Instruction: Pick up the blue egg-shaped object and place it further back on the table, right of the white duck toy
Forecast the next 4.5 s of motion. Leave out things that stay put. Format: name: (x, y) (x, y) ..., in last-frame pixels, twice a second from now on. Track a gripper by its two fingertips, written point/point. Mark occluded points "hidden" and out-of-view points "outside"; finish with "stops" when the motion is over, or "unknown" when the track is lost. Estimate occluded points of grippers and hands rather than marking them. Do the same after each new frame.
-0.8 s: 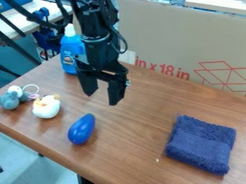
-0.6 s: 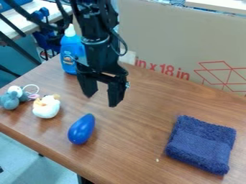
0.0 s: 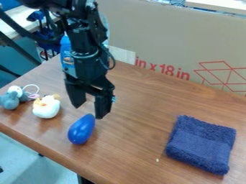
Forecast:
blue egg-shaped toy: (81, 129) (81, 129) (83, 130) (80, 128) (79, 112) (98, 76) (111, 76) (112, 88) (115, 90) (116, 89)
black robot gripper: (77, 107)/(99, 118) (60, 122)/(81, 130) (66, 129)/(85, 136) (64, 137)/(83, 143) (63, 123)/(83, 129) (85, 87)/(104, 91) (101, 87)/(123, 88) (102, 98)/(123, 99) (103, 96)/(125, 95) (99, 88)/(123, 87)

